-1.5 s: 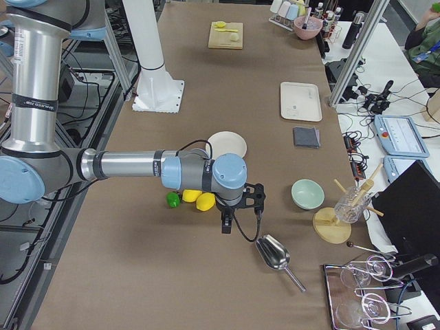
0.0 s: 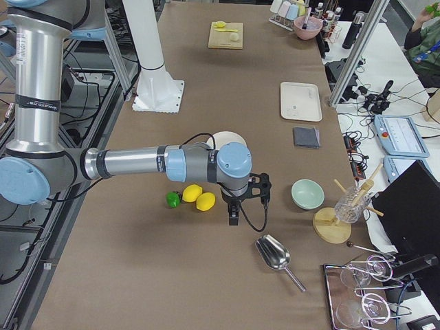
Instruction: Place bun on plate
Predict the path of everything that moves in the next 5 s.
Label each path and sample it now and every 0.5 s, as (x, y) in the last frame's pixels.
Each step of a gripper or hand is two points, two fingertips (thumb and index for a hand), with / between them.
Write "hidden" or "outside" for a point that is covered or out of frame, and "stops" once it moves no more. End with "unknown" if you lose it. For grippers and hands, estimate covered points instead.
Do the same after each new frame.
round cream plate: (226, 148) (226, 148) (226, 148) (226, 148) (226, 148) (226, 148) (226, 147) (227, 145) (228, 143) (236, 118) (240, 97)
robot's left gripper: outside outside outside outside/(247, 4) (249, 5)/(246, 10) stops
robot's right gripper: (233, 195)/(234, 219) (241, 185)/(243, 209) (250, 165)/(254, 186) (245, 150)/(246, 168) (233, 147)/(232, 163) (227, 149)/(226, 165) (226, 157)/(225, 168) (226, 161)/(226, 164) (230, 155)/(230, 157) (239, 124)/(239, 125) (234, 107)/(234, 107)

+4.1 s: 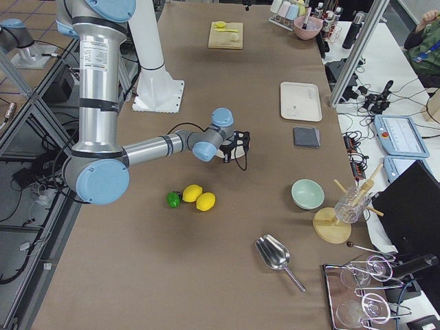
round cream plate: (228, 143) (239, 110) (239, 97) (233, 94) (233, 94) (237, 96) stops
robot's left gripper: (249, 6)/(247, 11) (249, 6)/(247, 11) (250, 10)/(247, 14) (248, 23)/(245, 28) (246, 26)/(243, 31) (246, 26)/(243, 31) (245, 26)/(243, 31) (242, 25)/(239, 30) (237, 27)/(233, 34) (235, 31)/(230, 37) (234, 33)/(231, 38)
robot's right gripper: (231, 151)/(231, 152) (240, 117)/(239, 118) (231, 105)/(231, 105) (227, 102)/(227, 103) (230, 102)/(230, 103) (236, 106)/(236, 107) (237, 98)/(236, 105) (243, 93)/(240, 106) (252, 95)/(248, 110) (257, 97)/(253, 112) (257, 97)/(253, 112)

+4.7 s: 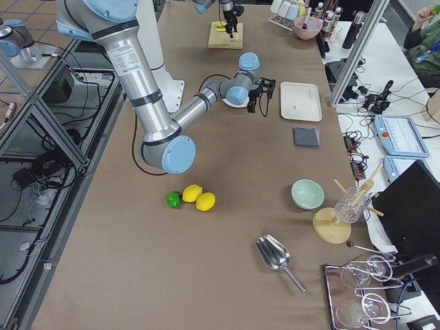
small pale bun: (234, 37) (234, 36) (234, 36) (234, 35) (242, 38) (249, 41) (249, 50) (243, 67) (237, 83) (234, 92) (234, 93)
robot's left gripper: (235, 32)/(230, 37) (234, 33)/(231, 38) (233, 34)/(231, 37) (233, 33)/(232, 35) (243, 30)/(241, 32) (252, 33)/(251, 35) (245, 54)/(244, 56) (234, 74)/(233, 77) (231, 87)/(231, 89) (233, 90)/(232, 93) (233, 90)/(232, 94)
robot's right gripper: (257, 97)/(253, 112) (257, 97)/(253, 112) (257, 97)/(253, 112) (257, 96)/(253, 111) (258, 101)/(253, 116) (256, 129)/(253, 145) (247, 170)/(247, 189) (240, 190)/(240, 211) stops

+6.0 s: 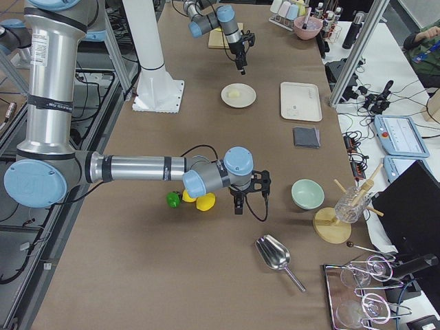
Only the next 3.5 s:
hand on the right: (434, 33)/(439, 30) (434, 29)/(438, 25) (433, 25)/(438, 21) (432, 22)/(437, 18) (432, 21)/(437, 17) (431, 25)/(435, 23) (429, 29)/(433, 29) (428, 33)/(431, 36)
robot's left gripper: (244, 67)/(242, 76) (263, 45)/(261, 54) (269, 29)/(268, 39) (266, 5)/(266, 13) outside outside outside outside
robot's right gripper: (239, 187)/(239, 209) (238, 194)/(237, 216) (237, 206)/(237, 230) (239, 202)/(238, 226) stops

